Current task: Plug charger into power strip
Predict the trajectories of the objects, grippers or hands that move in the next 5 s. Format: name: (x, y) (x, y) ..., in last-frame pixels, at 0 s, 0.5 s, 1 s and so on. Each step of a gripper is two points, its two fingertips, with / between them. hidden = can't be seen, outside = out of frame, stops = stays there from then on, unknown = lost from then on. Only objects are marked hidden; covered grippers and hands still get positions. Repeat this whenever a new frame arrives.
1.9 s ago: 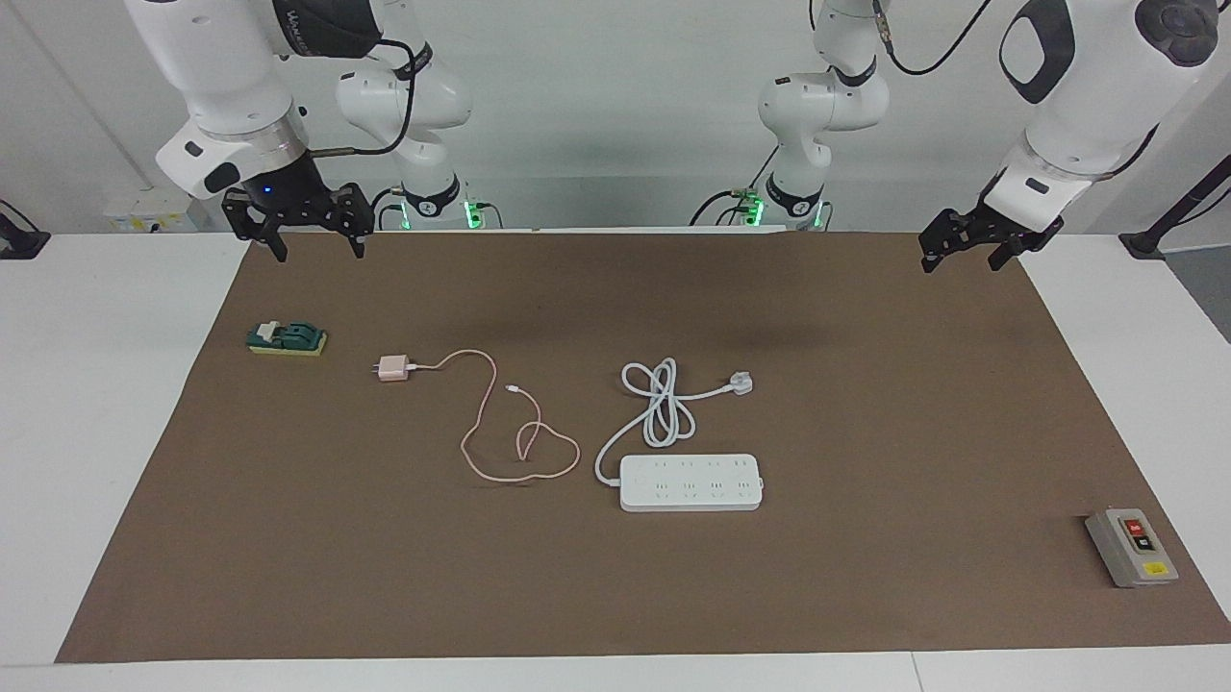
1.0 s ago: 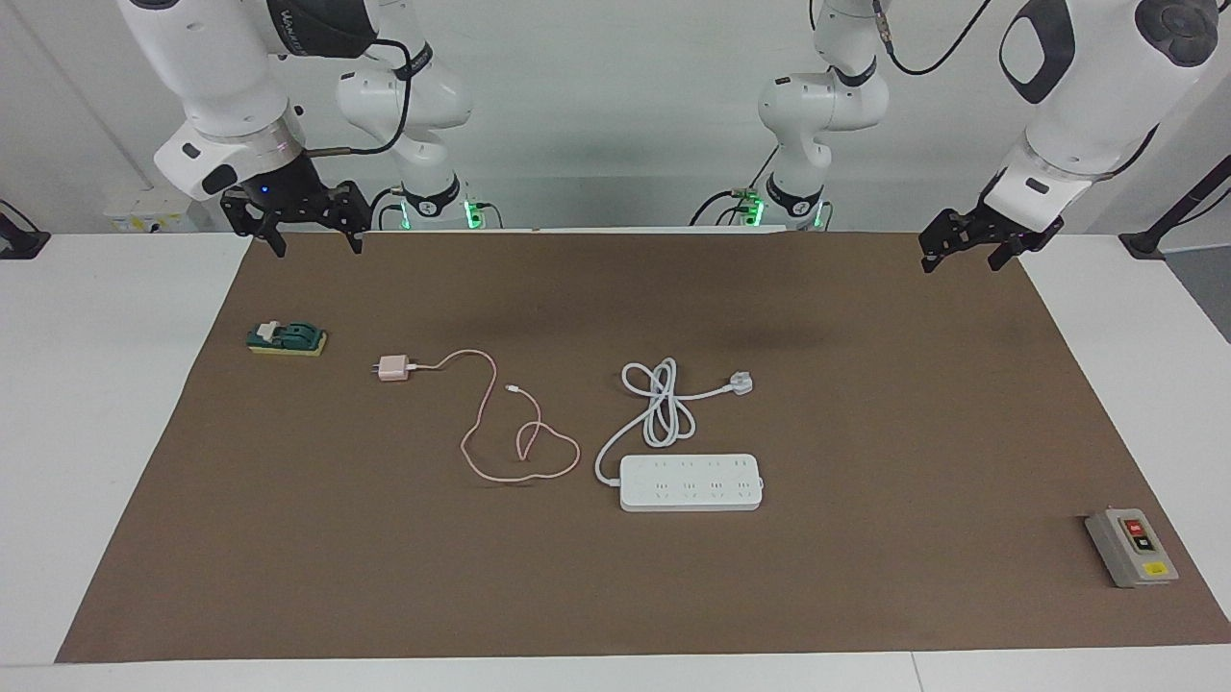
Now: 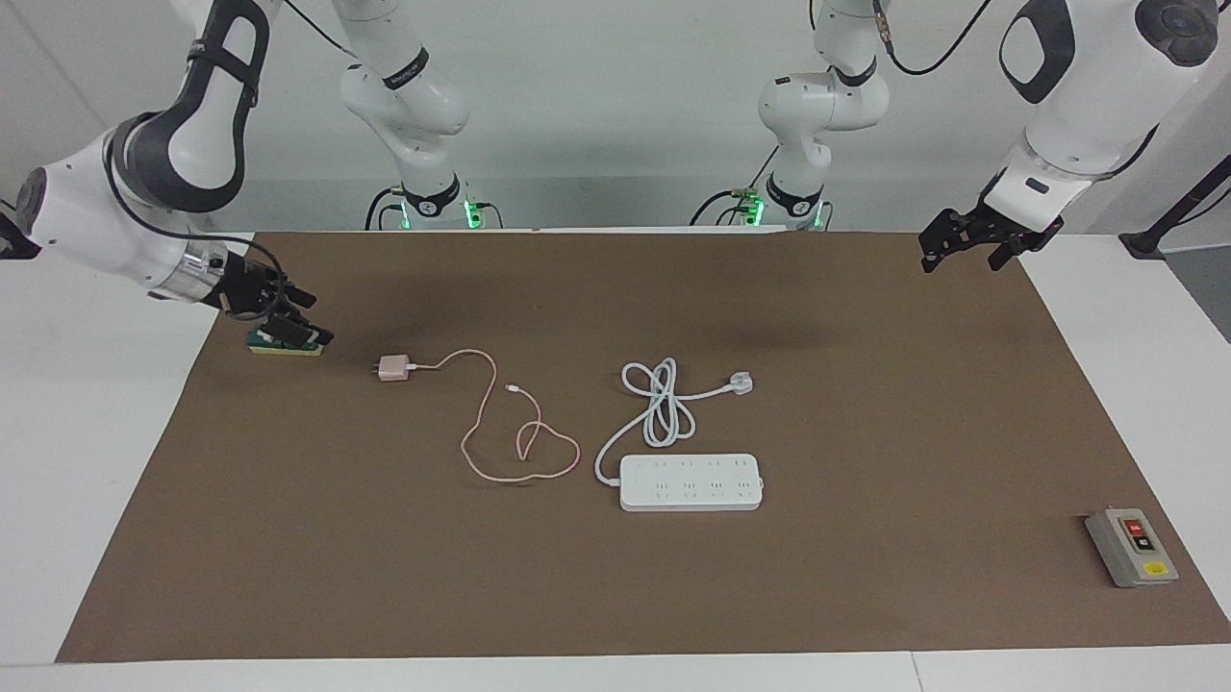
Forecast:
pink charger: (392, 367) (392, 367) (392, 367) (392, 367) (392, 367) (392, 367) (394, 365) (431, 360) (547, 340) (698, 335) (716, 342)
robot's left gripper: (930, 266)/(992, 263) (932, 267)/(994, 264) (958, 275)/(1015, 272) (906, 294)/(950, 301) (889, 310)/(918, 328) (863, 321)/(875, 347) (837, 336)/(837, 363) (832, 343)/(827, 370) (811, 344)/(805, 376) (766, 339)/(759, 372) (754, 331)/(747, 365)
robot's right gripper: (310, 298)/(330, 330) (360, 344)/(361, 387) (377, 349)/(381, 392) (383, 343)/(390, 384) (384, 344)/(391, 384) (391, 359)/(392, 381) (392, 360)/(394, 380) (427, 353)/(431, 377) (561, 331)/(564, 357) (687, 324)/(691, 349) (705, 339)/(709, 364)

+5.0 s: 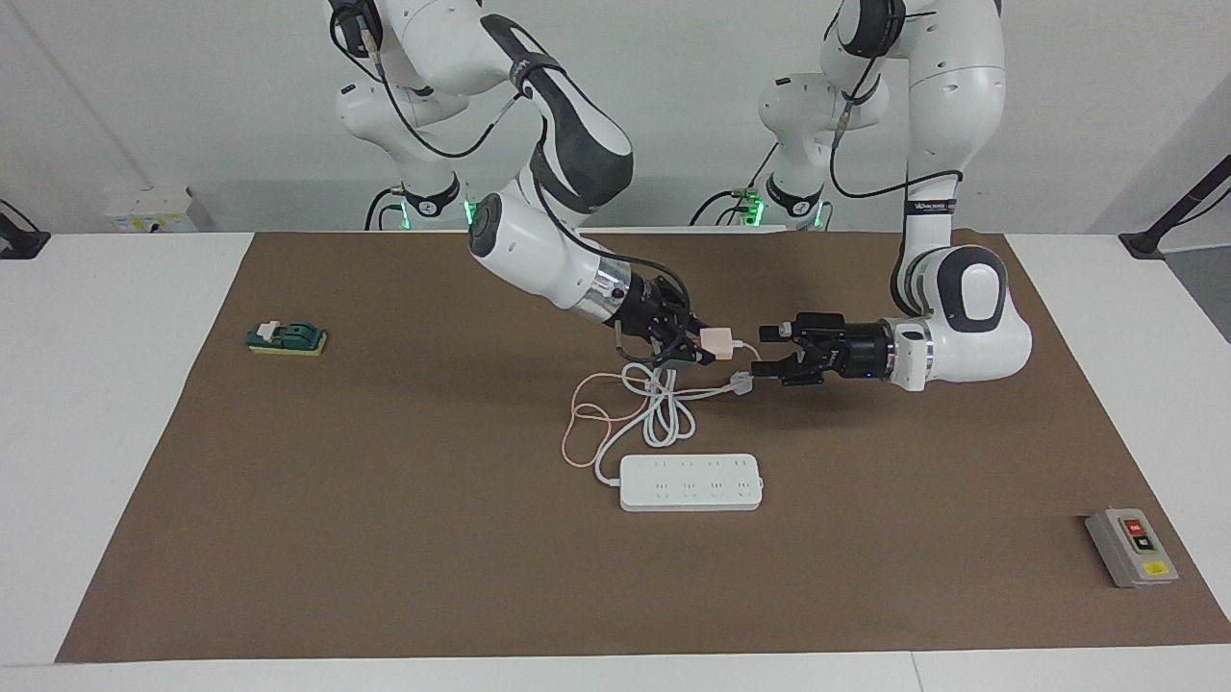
pink charger: (716, 342) (719, 348) (720, 348) (724, 348) (759, 357) (799, 380) (802, 410) (773, 439) (768, 442) (759, 448) (751, 453)
robot's left gripper: (754, 331)/(747, 365) (732, 325)/(725, 362) (723, 333)/(719, 355) (721, 339)/(719, 351) (761, 346)/(762, 358) (801, 366)/(808, 378) (803, 408)/(815, 421) (774, 432)/(784, 447) (772, 434)/(780, 449) (764, 451)/(769, 466) (756, 447)/(760, 462)
robot's right gripper: (705, 339)/(709, 364) (709, 339)/(713, 364) (709, 339)/(713, 364) (710, 338)/(714, 363) (687, 335)/(690, 388) (576, 323)/(585, 371) (413, 303)/(461, 319) (335, 270)/(402, 267) (303, 243)/(374, 241) (299, 257)/(369, 255) (298, 255)/(369, 253)

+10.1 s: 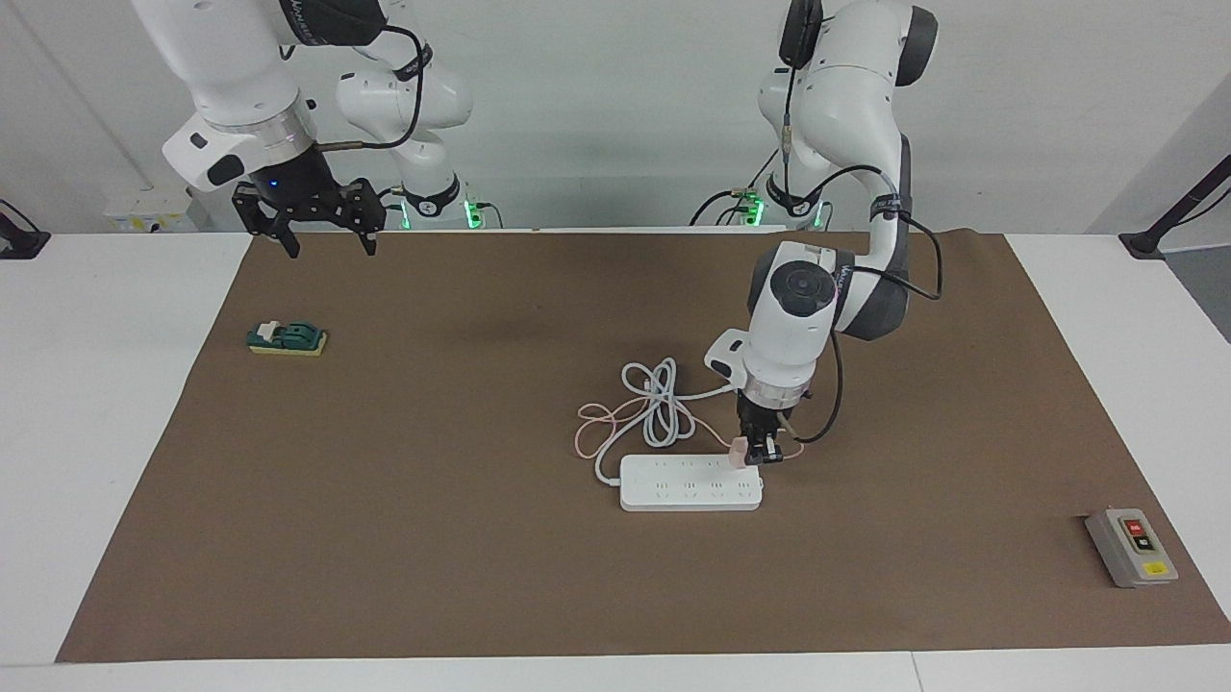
robot's left gripper: (747, 445)/(752, 460) (746, 445)/(751, 460) (747, 445)/(752, 461) (746, 448)/(750, 464) (747, 451)/(749, 467) (747, 451)/(749, 467) (753, 420)/(771, 470) (789, 357)/(832, 406) (896, 294)/(963, 327) (928, 287)/(994, 292) (938, 259)/(999, 257)

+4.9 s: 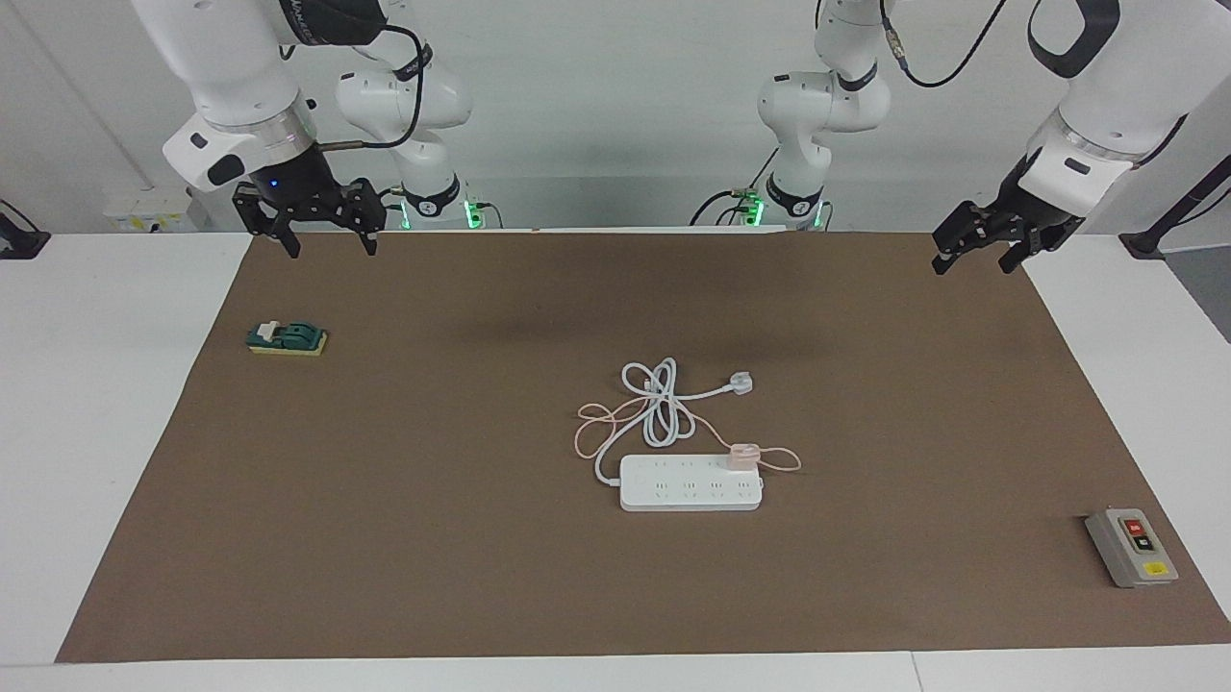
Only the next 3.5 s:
robot's left gripper: (942, 268)/(1004, 266) (949, 259)/(1010, 252) (952, 245)/(1014, 239) (958, 248)/(1018, 240) (955, 250)/(1015, 242) (943, 260)/(1003, 253) (940, 264)/(1000, 258) (935, 266)/(996, 260)

